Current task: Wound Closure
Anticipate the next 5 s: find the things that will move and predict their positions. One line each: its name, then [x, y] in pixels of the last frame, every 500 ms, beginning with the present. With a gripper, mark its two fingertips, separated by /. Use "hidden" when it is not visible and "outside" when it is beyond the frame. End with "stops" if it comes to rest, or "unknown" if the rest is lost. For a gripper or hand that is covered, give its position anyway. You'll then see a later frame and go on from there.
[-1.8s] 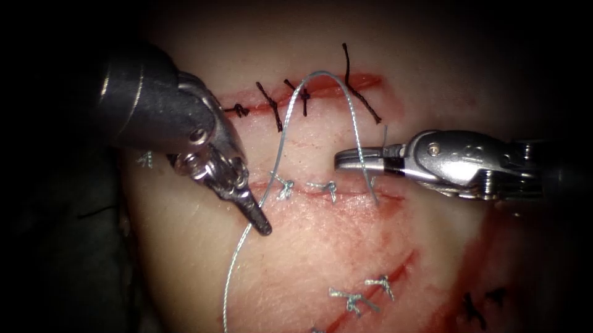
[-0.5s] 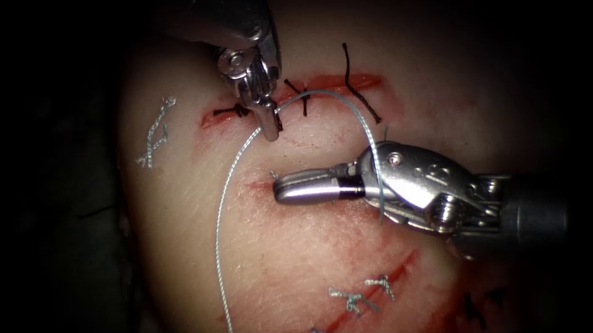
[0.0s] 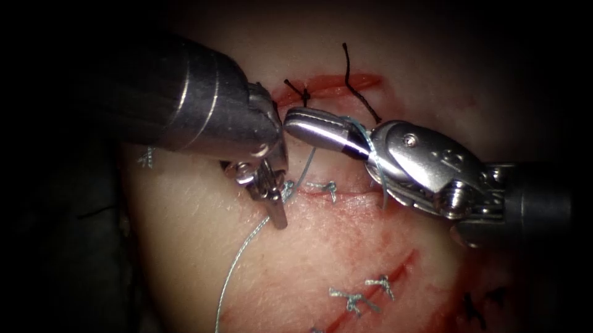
light blue suture thread: [295, 196] [309, 205] [284, 196] [274, 193] [283, 199] [288, 199] [301, 193] [323, 191] [330, 190] [315, 188] [300, 186]
left gripper: [283, 228]/[279, 227] [304, 240]/[300, 237] [296, 195]/[293, 192] [288, 182]/[286, 179] [288, 204]/[285, 201] [297, 206]/[293, 204] [298, 223]/[295, 220] [311, 239]/[308, 237] [323, 233]/[319, 231] [322, 202]/[319, 199] [321, 171]/[318, 168]
right gripper: [284, 123]/[286, 116] [296, 140]/[298, 132] [298, 195]/[297, 187] [299, 220]/[296, 211] [299, 204]/[296, 196] [297, 195]/[296, 188] [299, 153]/[300, 146] [309, 131]/[312, 123] [313, 143]/[316, 134] [308, 180]/[308, 172] [303, 218]/[300, 209]

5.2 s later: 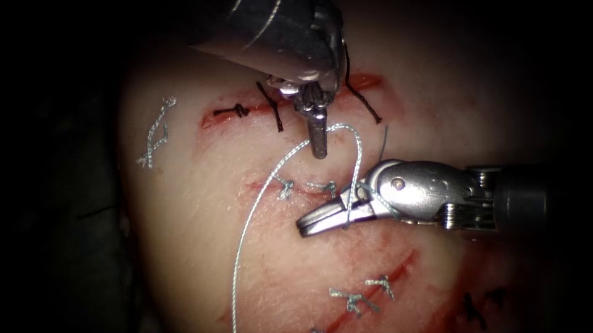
light blue suture thread: [295, 185] [295, 193] [300, 209] [308, 210] [319, 216] [329, 222] [344, 230] [352, 236] [350, 231] [351, 225] [353, 231]
left gripper: [321, 158]/[318, 155] [304, 195]/[301, 193] [299, 223]/[296, 221] [305, 231]/[302, 228] [317, 240]/[314, 237] [328, 249]/[325, 246] [344, 264]/[341, 261] [353, 275]/[350, 272] [349, 269]/[346, 267] [349, 263]/[346, 260] [354, 262]/[351, 259]
right gripper: [301, 233]/[297, 224] [303, 206]/[301, 199] [304, 175]/[304, 168] [307, 168]/[308, 161] [316, 161]/[319, 155] [326, 154]/[330, 149] [334, 156]/[339, 151] [337, 159]/[342, 154] [335, 158]/[352, 150] [338, 162]/[371, 149] [349, 162]/[385, 147]

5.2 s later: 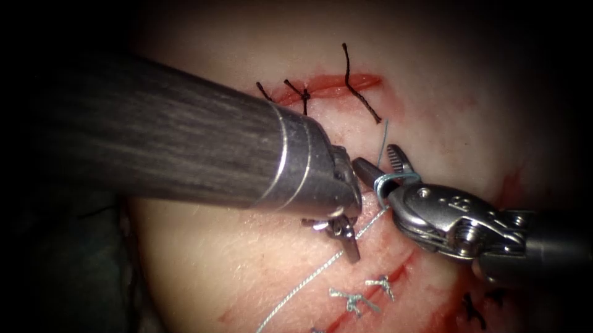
light blue suture thread: [354, 235] [354, 234] [349, 227] [319, 200] [286, 168] [287, 158] [298, 141] [301, 130] stops
left gripper: [356, 262]/[353, 259] [358, 259]/[355, 257] [350, 253]/[347, 250] [325, 189]/[322, 186] [311, 96]/[308, 94] [318, 75]/[315, 74] [323, 24]/[321, 22] [313, 0]/[310, 0] [310, 0]/[307, 0] [307, 0]/[305, 0] [303, 0]/[301, 0]
right gripper: [355, 161]/[392, 145] [355, 153]/[391, 139] [365, 144]/[388, 134] [373, 152]/[378, 147] [370, 183]/[373, 177] [384, 207]/[385, 201] [381, 240]/[381, 233] [367, 256]/[367, 250] [368, 254]/[368, 248] [365, 255]/[366, 248] [358, 258]/[359, 251]

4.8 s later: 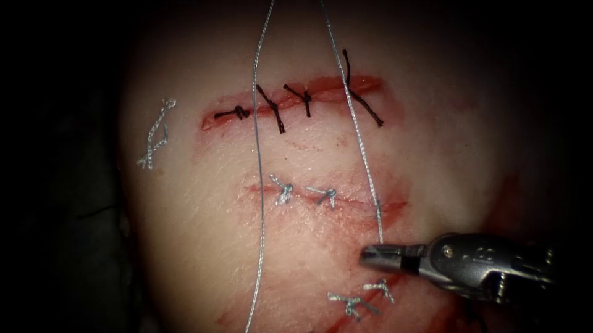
light blue suture thread: [302, 130] [299, 130] [304, 141] [318, 161] [332, 166] [345, 196] [352, 202] [334, 212] [334, 209] [339, 213] [345, 216]
left gripper: [306, 0]/[303, 0] [301, 0]/[298, 0] [314, 18]/[312, 19] [349, 60]/[346, 62] [377, 98]/[374, 102] [358, 228]/[354, 230] [336, 254]/[333, 254] [336, 216]/[332, 216] [353, 184]/[350, 184] [360, 190]/[356, 190] [366, 199]/[362, 199]
right gripper: [360, 257]/[361, 251] [357, 260]/[358, 253] [375, 265]/[376, 234] [374, 237]/[377, 187] [309, 154]/[310, 148] [312, 109]/[314, 105] [309, 105]/[310, 100] [318, 160]/[319, 156] [338, 204]/[338, 200] [354, 237]/[356, 233] [365, 234]/[368, 230]

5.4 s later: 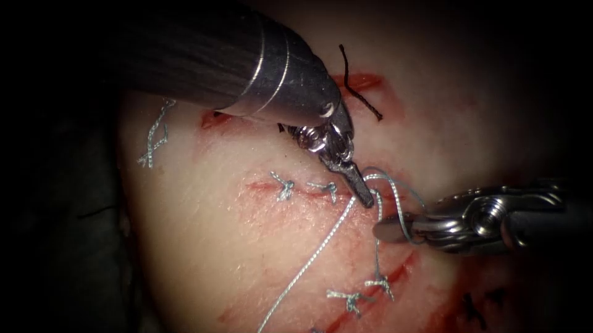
light blue suture thread: [350, 217] [350, 218] [347, 220] [342, 219] [347, 219] [349, 230] [351, 240] [359, 246] [363, 250] [364, 250] [321, 232]
left gripper: [371, 205]/[367, 205] [371, 205]/[367, 205] [365, 217]/[361, 217] [329, 254]/[325, 253] [309, 297]/[305, 296] [314, 315]/[310, 315] [320, 332]/[316, 332] [327, 332]/[323, 332] [331, 332]/[327, 332] [318, 332]/[314, 332] [318, 297]/[314, 299]
right gripper: [373, 231]/[377, 228] [365, 245]/[368, 241] [370, 238]/[372, 234] [397, 195]/[397, 191] [389, 164]/[390, 159] [387, 156]/[388, 152] [385, 149]/[386, 144] [391, 152]/[393, 147] [394, 154]/[396, 150] [397, 133]/[419, 105] [407, 129]/[408, 122]

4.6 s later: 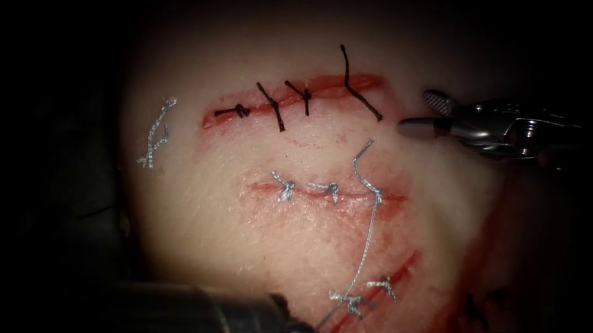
light blue suture thread: [365, 250] [324, 232] [328, 227] [301, 210] [316, 219] [330, 228] [347, 236] [365, 245] [372, 249] stops
left gripper: [315, 332]/[311, 332] [322, 294]/[318, 295] [332, 270]/[327, 272] [310, 232]/[305, 238] [325, 243]/[320, 246] [339, 253]/[336, 255] [359, 264]/[356, 265] [387, 276]/[384, 278] [399, 282]/[395, 284] [399, 284]/[395, 286] [398, 289]/[395, 290]
right gripper: [397, 128]/[424, 94] [388, 137]/[389, 131] [312, 187]/[312, 180] [311, 242]/[308, 235] [317, 208]/[317, 201] [324, 173]/[326, 166] [335, 153]/[338, 146] [351, 155]/[355, 149] [345, 165]/[361, 151] [331, 172]/[358, 151] [339, 154]/[343, 149]

